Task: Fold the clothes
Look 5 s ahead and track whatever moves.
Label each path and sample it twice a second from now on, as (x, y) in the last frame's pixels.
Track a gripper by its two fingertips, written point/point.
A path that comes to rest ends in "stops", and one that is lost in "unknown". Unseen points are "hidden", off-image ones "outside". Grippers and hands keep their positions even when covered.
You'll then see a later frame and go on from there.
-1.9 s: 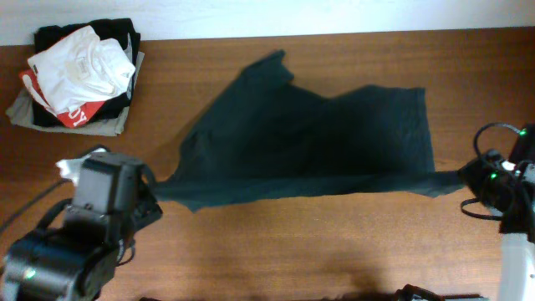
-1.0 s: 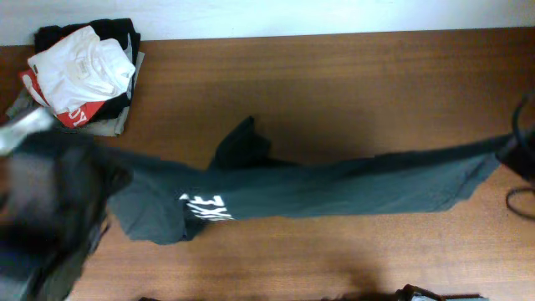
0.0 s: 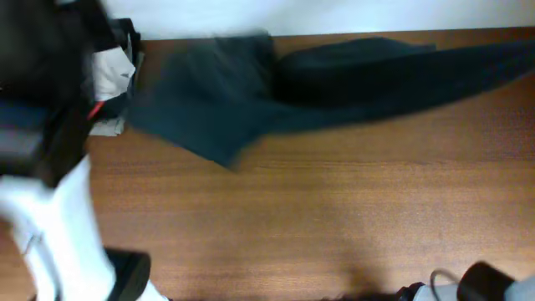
dark green T-shirt: (297, 88) (349, 109) (352, 110) (354, 112) (355, 114) (353, 115) (352, 115) (352, 115) (352, 115) (350, 118) (336, 132)
robot's left gripper: outside (163, 90)/(163, 90) (234, 142)/(257, 143) (265, 165)/(273, 166) (272, 176)/(272, 176) (213, 175)/(213, 175) (225, 162)/(225, 162) (269, 163)/(269, 163) (268, 170)/(268, 170) (254, 176)/(254, 176) (211, 190)/(211, 190)
robot's right gripper: outside (497, 114)/(497, 114) (488, 112)/(524, 144) (455, 129)/(490, 157) (416, 126)/(453, 147) (416, 127)/(453, 148) (416, 125)/(453, 145) (416, 125)/(453, 146) (416, 127)/(452, 148) stops

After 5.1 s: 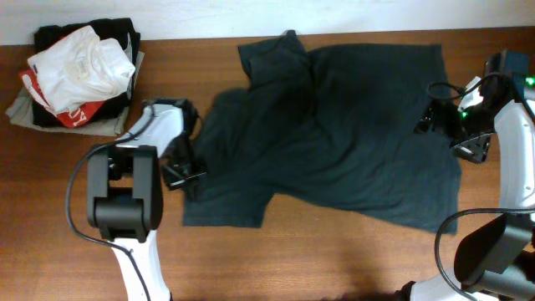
dark green T-shirt: (332, 136) (320, 143) (315, 145) (315, 145) (315, 145) (306, 145) (296, 145) stops
robot's left gripper: (193, 197)/(193, 197) (167, 206)/(167, 206) (191, 129)/(215, 124) (221, 104)/(222, 104) (217, 109)/(217, 109) (195, 117)/(195, 117) (167, 125)/(167, 125) (116, 130)/(160, 117) (134, 184)/(177, 171) (134, 229)/(172, 206) (134, 246)/(166, 223)
robot's right gripper: (415, 130)/(452, 151) (411, 127)/(447, 147) (389, 149)/(399, 154) (383, 176)/(383, 176) (383, 178)/(383, 178) (391, 184)/(391, 184) (395, 179)/(395, 179) (388, 155)/(412, 169) (377, 161)/(414, 181) (382, 187)/(421, 208) (381, 181)/(418, 202)

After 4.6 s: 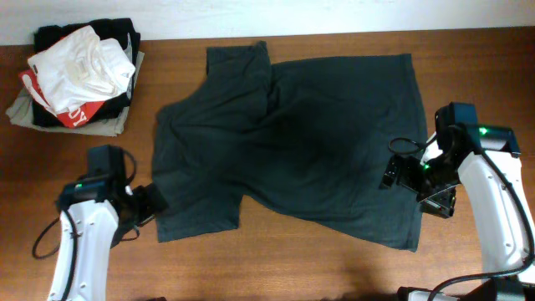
robot's left gripper: (124, 233)/(161, 208) (136, 245)/(168, 222) (138, 251)/(169, 228) (140, 251)/(169, 230) (155, 241)/(160, 237) (160, 235)/(161, 235) (161, 230)/(161, 230) (162, 227)/(162, 227) (164, 235)/(164, 235) (137, 220)/(137, 220) (121, 214)/(121, 214)
robot's right gripper: (381, 187)/(420, 208) (381, 180)/(418, 201) (385, 179)/(423, 199) (385, 178)/(424, 198) (393, 180)/(432, 202) (393, 209)/(426, 239) (403, 223)/(429, 258) (402, 231)/(418, 253) (406, 238)/(406, 238) (425, 216)/(426, 216) (440, 203)/(440, 204)

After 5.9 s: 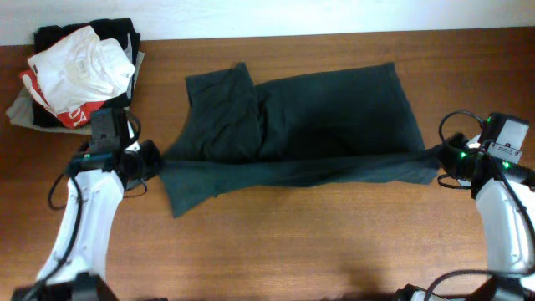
dark green T-shirt: (296, 136) (297, 133) (298, 132) (298, 132) (293, 135) (288, 139) (282, 146) stops
robot's left gripper: (152, 166)/(152, 166) (160, 133)/(160, 133) (153, 149)/(187, 133) (193, 168)/(193, 168) (195, 173)/(195, 173) (163, 187)/(163, 187) (124, 172)/(138, 162) (175, 185)/(210, 168) (170, 194)/(201, 170) (176, 186)/(201, 166) (183, 183)/(202, 167)
robot's right gripper: (445, 153)/(445, 153) (439, 143)/(439, 144) (411, 130)/(440, 154) (396, 160)/(400, 162) (397, 170)/(401, 172) (403, 182)/(403, 182) (406, 174)/(425, 187) (383, 155)/(414, 178) stops

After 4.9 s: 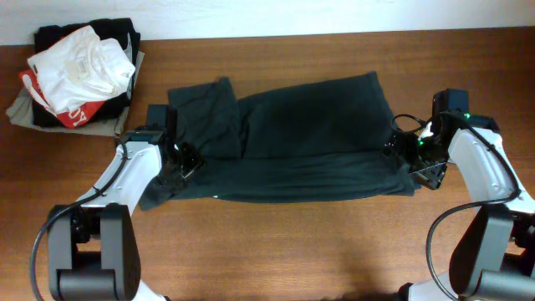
robot's left gripper: (182, 182)/(202, 166) (187, 184)/(205, 168) (191, 180)/(200, 173) (193, 173)/(197, 171) (203, 158)/(203, 158) (212, 138)/(212, 138) (212, 129)/(214, 128) (211, 117)/(220, 114) (175, 68)/(205, 60) (167, 92)/(199, 84) (154, 89)/(188, 84)

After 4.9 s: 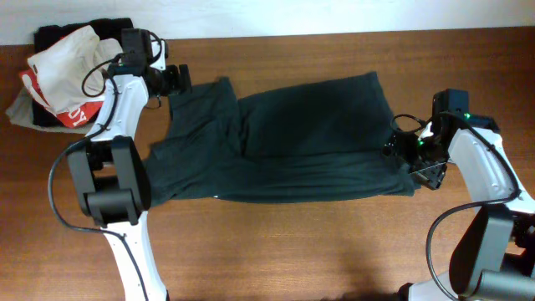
robot's left gripper: (156, 86)/(190, 81) (158, 89)/(189, 87) (162, 88)/(187, 87) (166, 88)/(183, 88) (167, 89)/(181, 88) (173, 90)/(177, 89) stops
robot's right gripper: (382, 155)/(414, 178) (382, 155)/(414, 178) (382, 155)/(414, 178) (382, 155)/(414, 178) (382, 155)/(414, 178) (380, 143)/(410, 166) (396, 49)/(429, 57) (367, 75)/(392, 76) (358, 78)/(380, 77) stops

